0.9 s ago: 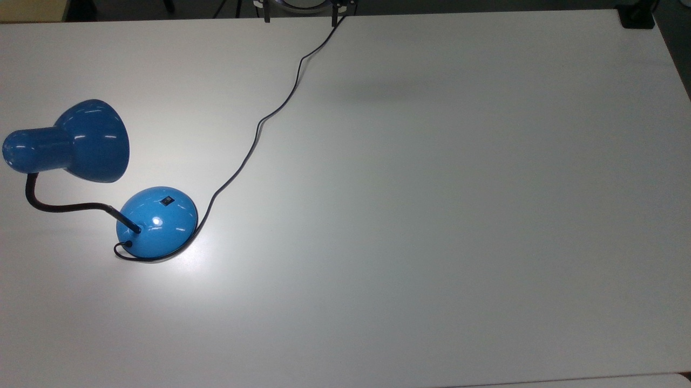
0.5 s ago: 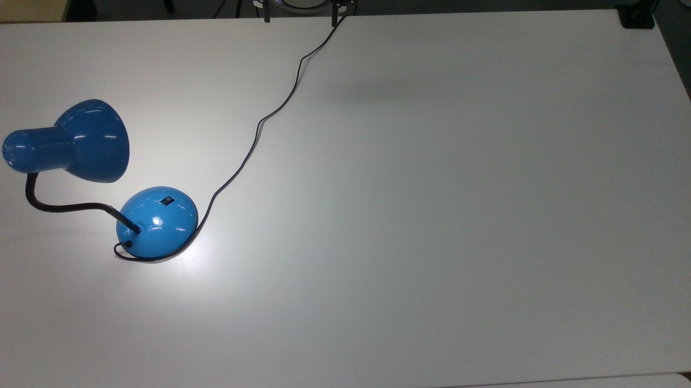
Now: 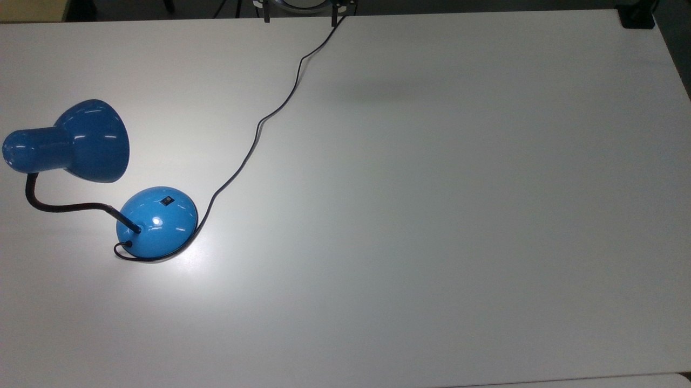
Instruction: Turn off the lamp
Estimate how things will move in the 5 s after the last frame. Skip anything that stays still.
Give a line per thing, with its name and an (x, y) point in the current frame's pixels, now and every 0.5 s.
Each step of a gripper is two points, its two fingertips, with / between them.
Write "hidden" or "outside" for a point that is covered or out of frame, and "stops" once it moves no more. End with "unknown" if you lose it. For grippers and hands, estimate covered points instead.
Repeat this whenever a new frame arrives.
gripper: (269, 18)/(330, 21) (265, 18)/(326, 21) (265, 18)/(325, 21) (287, 26)/(300, 27) (292, 27)/(292, 27) (255, 61)/(255, 61) (225, 116)/(225, 116) (193, 170)/(193, 170) (190, 193)/(191, 193) (186, 201)/(186, 201) (172, 198)/(173, 198)

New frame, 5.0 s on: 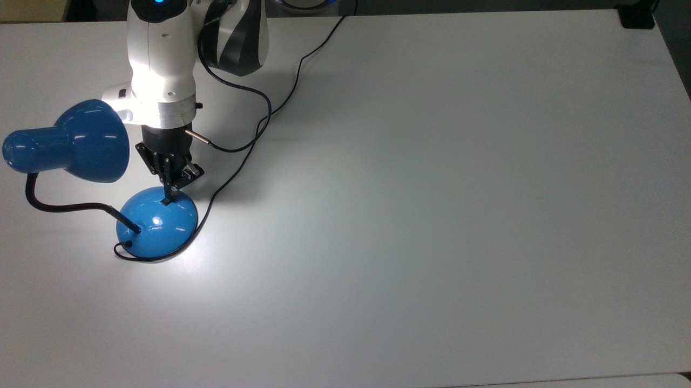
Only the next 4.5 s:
gripper: (173, 198)/(173, 198) (173, 198)/(173, 198) (174, 198)/(174, 198) (228, 179)/(228, 179) (301, 120)/(301, 120) (313, 72)/(315, 72) (296, 36)/(324, 36) (278, 25)/(338, 25) (274, 20)/(335, 20) (270, 20)/(331, 21)

